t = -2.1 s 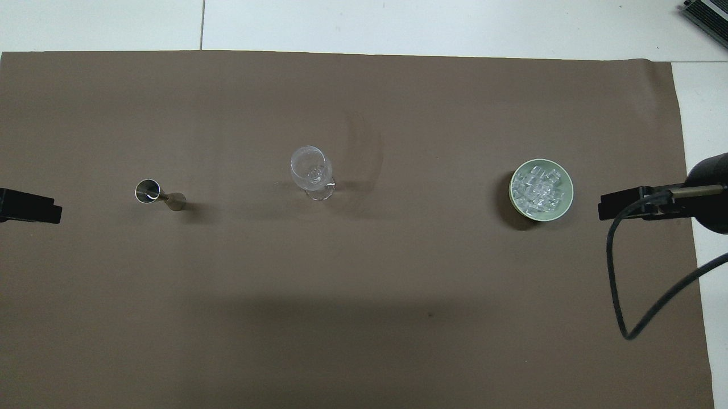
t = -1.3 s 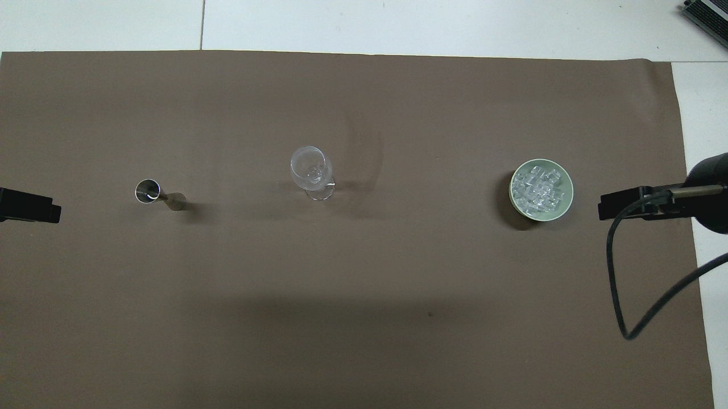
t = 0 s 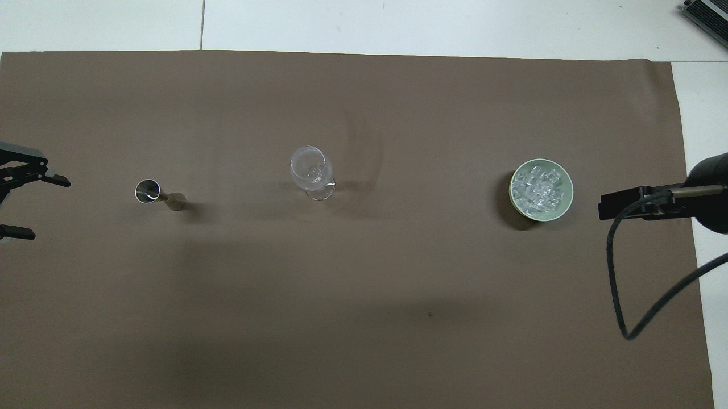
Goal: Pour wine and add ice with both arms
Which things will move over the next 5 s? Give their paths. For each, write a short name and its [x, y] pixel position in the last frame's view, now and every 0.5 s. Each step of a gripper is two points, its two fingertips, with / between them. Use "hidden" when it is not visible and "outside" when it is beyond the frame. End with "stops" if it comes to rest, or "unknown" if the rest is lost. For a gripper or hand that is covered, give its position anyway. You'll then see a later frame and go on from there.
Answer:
robot's left gripper: [65, 182]/[29, 229] [77, 173]/[64, 223] [94, 161]/[92, 207] [115, 171]/[117, 211] [139, 178]/[142, 218] [157, 175]/[161, 215] [165, 174]/[170, 214] [166, 175]/[171, 213] [169, 177]/[173, 208] stops

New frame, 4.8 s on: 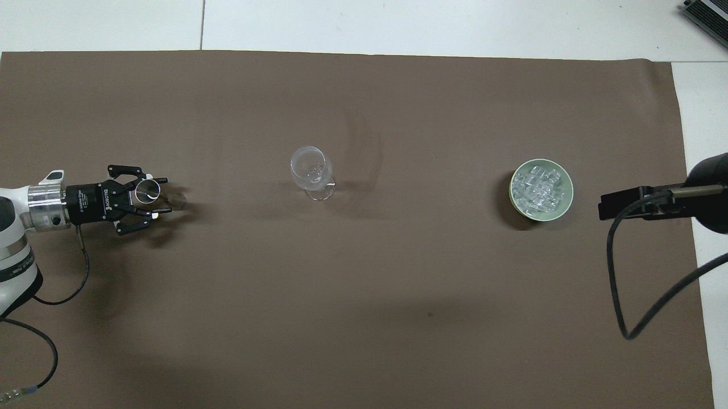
metal jigger: [160, 195] [160, 195] [160, 194] [159, 191] [155, 183] [158, 167] [172, 157] [202, 153] [235, 158] [255, 156] [269, 153]
robot's left gripper: [166, 178]/[171, 205] [165, 177]/[169, 203] [168, 184]/[170, 195] [169, 185]/[171, 194] [164, 179]/[166, 188] [167, 162]/[169, 172] [181, 152]/[182, 163] [209, 149]/[210, 160] [240, 154]/[240, 166] [252, 153]/[252, 164] [269, 148]/[269, 159]

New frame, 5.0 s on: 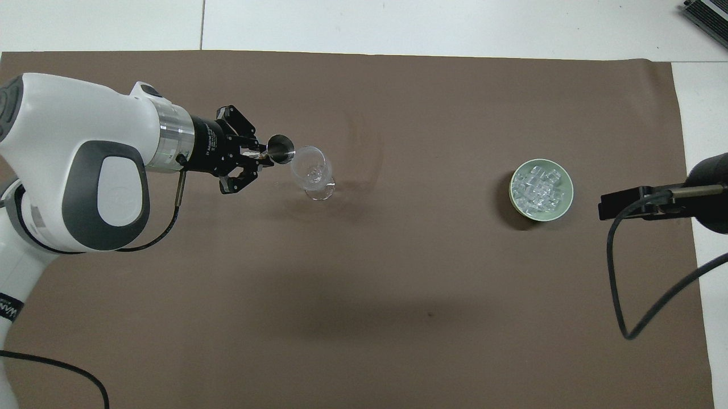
metal jigger: [271, 152] [276, 151] [283, 152] [286, 156] [288, 160] [289, 161] [291, 160] stops
robot's left gripper: [269, 148]/[270, 159] [274, 143]/[274, 155] [284, 144]/[283, 156] [280, 145]/[278, 156] [282, 147]/[279, 158] [282, 148]/[278, 158] [283, 146]/[279, 157] [281, 138]/[277, 149] stops

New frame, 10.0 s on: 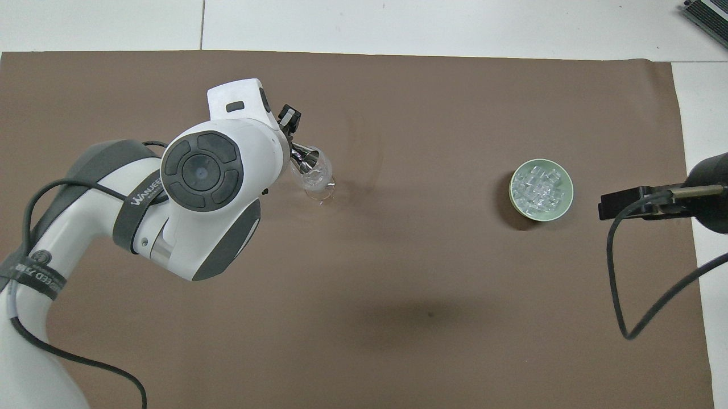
metal jigger: [296, 152] [274, 144] [217, 142] [182, 152] [162, 168] [154, 181] [155, 187] stops
robot's left gripper: [287, 134]/[281, 144] [269, 133]/[266, 145] [222, 138]/[223, 149] [184, 146]/[185, 156] [173, 162]/[175, 171] [162, 175]/[163, 185] [163, 180]/[165, 189] [162, 181]/[164, 190] [163, 182]/[164, 191] [156, 174]/[161, 202] [121, 171]/[126, 212]
robot's right gripper: [672, 210]/[604, 212] [672, 210]/[604, 212] [672, 210]/[604, 212] [672, 210]/[604, 212] [695, 209]/[626, 207] [708, 202]/[639, 202] [655, 189]/[596, 189] [600, 182]/[551, 182] [579, 177]/[534, 178] [573, 173]/[530, 174] [561, 184]/[521, 185]

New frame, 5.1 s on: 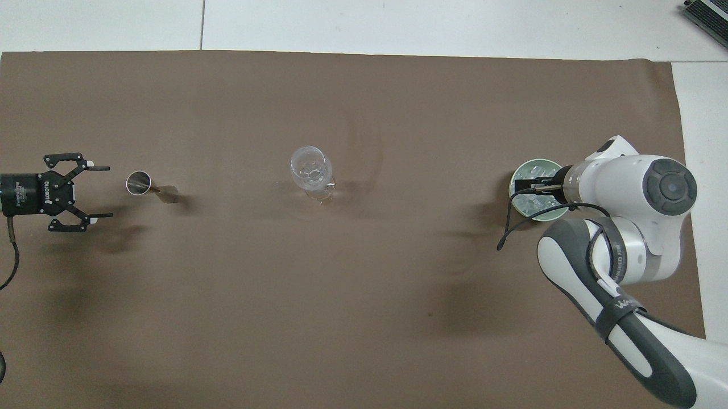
clear ice cube: hidden hidden hidden hidden [536, 190] [537, 187] [547, 174] [567, 153] [553, 145] [517, 145] [420, 160]
robot's left gripper: [111, 168]/[114, 210] [57, 149]/[49, 195] [52, 148]/[24, 184] [60, 141]/[16, 165] [100, 159]/[42, 168] [105, 190]/[45, 193] [87, 191]/[24, 192] [86, 210]/[22, 211] [79, 222]/[13, 222] [60, 218]/outside [60, 218]/outside
robot's right gripper: [561, 185]/[520, 186] [559, 187]/[520, 188] [558, 183]/[523, 184] [555, 187]/[523, 188] [552, 186]/[535, 186] [550, 184]/[539, 185] [560, 169]/[547, 169] [578, 139]/[565, 140] [588, 128]/[572, 128] [532, 132]/[516, 129] [433, 149]/[417, 145]

